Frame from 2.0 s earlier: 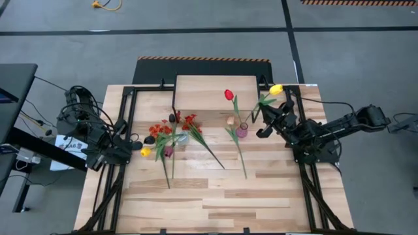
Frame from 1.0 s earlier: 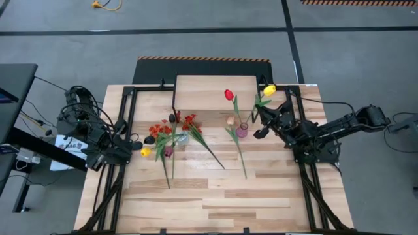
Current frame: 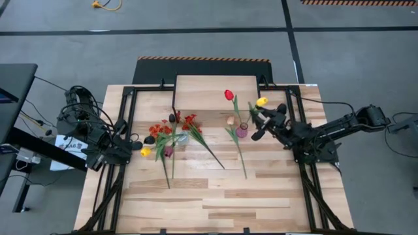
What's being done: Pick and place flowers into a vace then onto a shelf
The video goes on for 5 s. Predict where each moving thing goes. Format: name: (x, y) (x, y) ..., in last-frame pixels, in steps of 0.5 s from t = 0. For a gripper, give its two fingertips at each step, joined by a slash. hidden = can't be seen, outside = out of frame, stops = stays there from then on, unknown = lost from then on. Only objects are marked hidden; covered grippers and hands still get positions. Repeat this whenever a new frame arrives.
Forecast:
yellow tulip: (255, 112) (258, 114) (262, 117) stops
robot's right gripper: (250, 110)/(255, 106) (250, 120)/(256, 112) (254, 128)/(259, 122) (252, 143)/(254, 137) (244, 151)/(247, 147) (238, 154)/(241, 150) (236, 154)/(239, 150) (237, 151)/(239, 149) (233, 155)/(236, 151) (236, 151)/(240, 146) (241, 149)/(242, 149)

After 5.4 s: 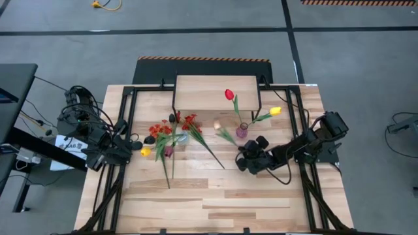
pale peach tulip: (233, 142) (234, 153) (233, 153) (232, 151) (230, 149) (230, 148) (229, 148) (227, 145) (229, 140) (212, 133) (205, 135)
robot's left gripper: (133, 156)/(132, 157) (133, 156)/(132, 157) (133, 156)/(132, 157) (133, 156)/(132, 157) (133, 156)/(132, 157) (128, 147)/(127, 148) (151, 134)/(151, 135) (184, 147)/(184, 148) (202, 143)/(202, 144) (206, 145)/(206, 146) (207, 140)/(207, 142)
robot's right gripper: (242, 151)/(242, 151) (245, 161)/(245, 161) (246, 159)/(246, 159) (243, 160)/(243, 160) (243, 152)/(243, 152) (240, 148)/(240, 148) (239, 145)/(239, 145) (238, 143)/(238, 143) (238, 139)/(238, 139) (221, 131)/(221, 131) (215, 139)/(215, 139)

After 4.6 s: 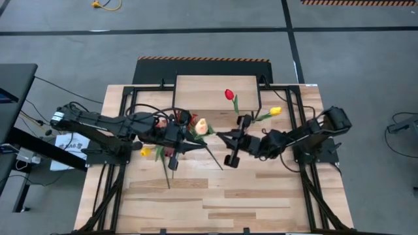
pale peach tulip: (208, 131) (205, 137) (202, 139) (200, 138) (198, 135) (198, 135) (198, 136) (199, 138) (222, 129) (244, 127) (244, 120)
robot's left gripper: (206, 145)/(206, 146) (207, 140)/(207, 143) (208, 136)/(207, 144) (211, 135)/(210, 142) (209, 137)/(209, 137) (207, 139)/(207, 140) (206, 141)/(206, 141) (203, 135)/(203, 143) (183, 132)/(182, 144) (167, 127)/(166, 138) (166, 127)/(165, 138)
robot's right gripper: (218, 133)/(218, 133) (215, 139)/(215, 139) (215, 139)/(215, 139) (212, 137)/(212, 137) (211, 138)/(211, 138) (204, 143)/(204, 140) (199, 143)/(200, 140) (200, 138)/(200, 138) (220, 123)/(220, 123) (237, 132)/(237, 132) (239, 120)/(239, 120)

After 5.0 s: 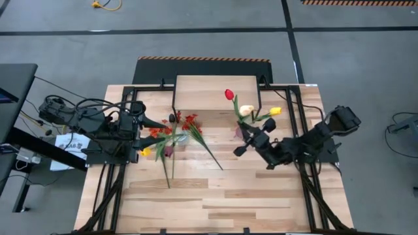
pale peach tulip: (244, 120) (245, 110) (245, 106) (244, 106) (243, 106) (243, 107) (242, 109) (238, 113) stops
robot's left gripper: (166, 127)/(165, 138) (166, 127)/(165, 138) (166, 127)/(165, 138) (166, 127)/(165, 138) (166, 127)/(165, 139) (166, 128)/(165, 139) (166, 128)/(165, 139) (166, 128)/(165, 139) (166, 128)/(165, 139) (164, 129)/(163, 140) (152, 126)/(149, 137)
robot's right gripper: (239, 120)/(239, 120) (243, 111)/(243, 111) (244, 106)/(244, 106) (243, 107)/(243, 107) (243, 107)/(243, 107) (243, 108)/(243, 107) (242, 110)/(247, 108) (239, 119)/(247, 114) (238, 136)/(244, 130) (244, 159)/(248, 153) (237, 199)/(237, 193)

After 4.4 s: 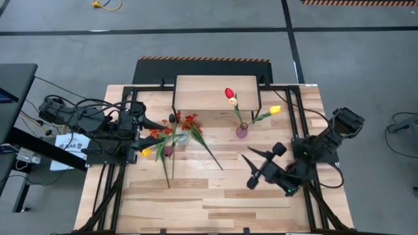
robot's left gripper: (165, 128)/(164, 139) (156, 128)/(153, 139) (144, 135)/(139, 145) (137, 161)/(130, 171) (123, 177)/(115, 185) (120, 191)/(112, 200) (136, 199)/(133, 210) (161, 202)/(162, 213) (173, 208)/(175, 217) (177, 204)/(180, 212) (173, 186)/(178, 193)
robot's right gripper: (242, 154)/(247, 148) (241, 195)/(242, 189) (227, 192)/(227, 186) (227, 190)/(227, 184) (226, 191)/(227, 185) (221, 196)/(222, 190) (222, 195)/(222, 189) (228, 205)/(228, 199) (239, 219)/(238, 213) (244, 225)/(243, 219) (244, 224)/(243, 218)

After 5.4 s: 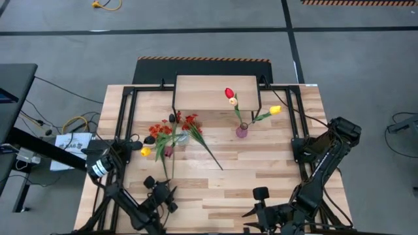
black tulip: (173, 142) (173, 142) (173, 142) (173, 142) (173, 142) (174, 142) (174, 147) (174, 159) (176, 172) (186, 178) (187, 178)
robot's left gripper: (170, 178)/(176, 184) (171, 176)/(177, 181) (172, 178)/(178, 182) (172, 175)/(178, 179) (172, 173)/(178, 177) (172, 175)/(174, 176) (171, 182)/(172, 182) (169, 194)/(170, 195) (171, 208)/(173, 209) (176, 218)/(177, 219) (180, 211)/(181, 212)

